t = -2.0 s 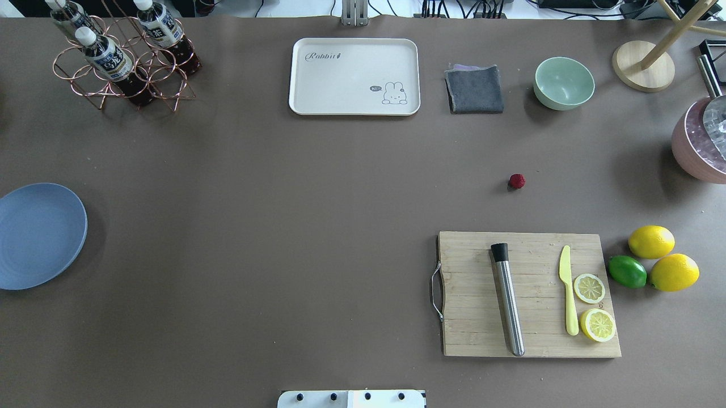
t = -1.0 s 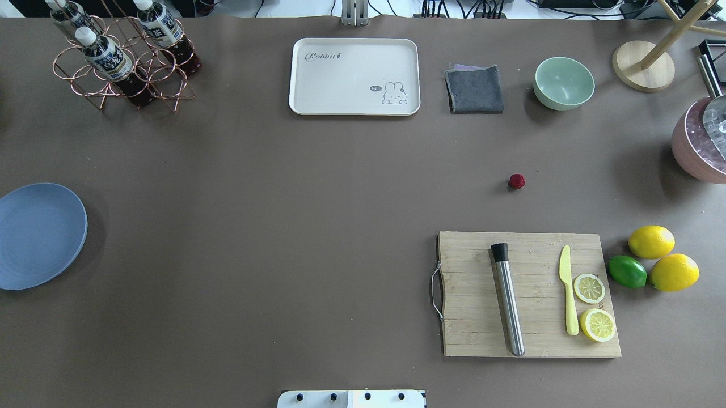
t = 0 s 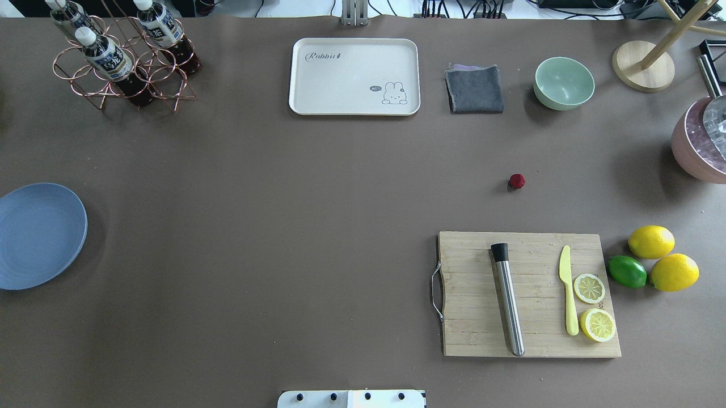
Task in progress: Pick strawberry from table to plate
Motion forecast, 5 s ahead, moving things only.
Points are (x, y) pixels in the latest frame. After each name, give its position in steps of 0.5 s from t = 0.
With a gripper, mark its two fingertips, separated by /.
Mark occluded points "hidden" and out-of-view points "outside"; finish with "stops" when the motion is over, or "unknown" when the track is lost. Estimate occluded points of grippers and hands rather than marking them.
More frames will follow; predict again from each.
blue plate: (27, 236) (27, 236) (27, 236) (27, 236) (27, 236) (27, 236) (27, 236) (27, 236) (27, 236) (41, 231) (75, 213)
robot's left gripper: outside outside outside outside outside outside outside/(4, 221) outside/(2, 224) outside/(1, 226) outside/(0, 228) (22, 213)/(24, 213)

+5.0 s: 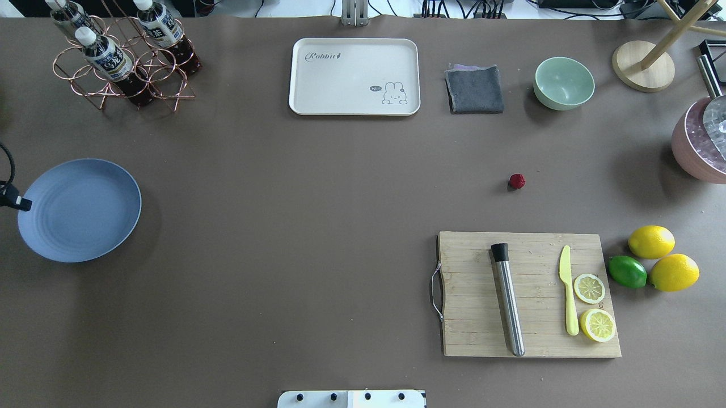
blue plate: (79, 210) (159, 189) (256, 198) (324, 217) (349, 230) (354, 235) (358, 239) stops
red strawberry: (516, 181) (516, 181) (516, 181) (516, 181) (515, 181) (513, 179) (506, 177) (457, 177) (393, 203) (366, 242) (359, 248)
robot's left gripper: (27, 209)/(29, 209) (106, 194)/(107, 194) (202, 209)/(204, 208) (272, 236)/(273, 236) (294, 245)/(296, 245) (299, 251)/(304, 249) (282, 253)/(313, 240) (250, 239)/(287, 225) (185, 215)/(223, 208) (134, 188)/(173, 184) (122, 185)/(161, 180)
robot's right gripper: outside (677, 143)/(717, 137) (591, 152)/(633, 147) (522, 175)/(561, 171) (502, 183)/(536, 177) (503, 184)/(530, 180) (499, 180)/(512, 178) (451, 176)/(464, 175) (385, 203)/(399, 203) (357, 244)/(371, 244) (351, 249)/(371, 249)

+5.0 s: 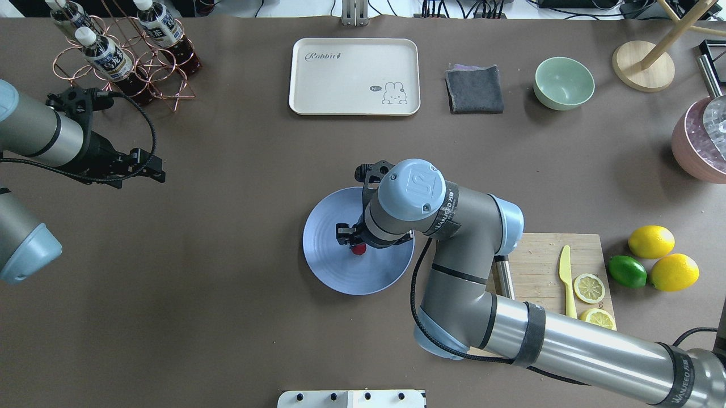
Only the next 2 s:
robot's left gripper: (120, 184)/(159, 179) (61, 167)/(100, 167) outside outside outside
robot's right gripper: (351, 248)/(373, 247) (406, 195)/(449, 195) (569, 157)/(609, 149) outside outside

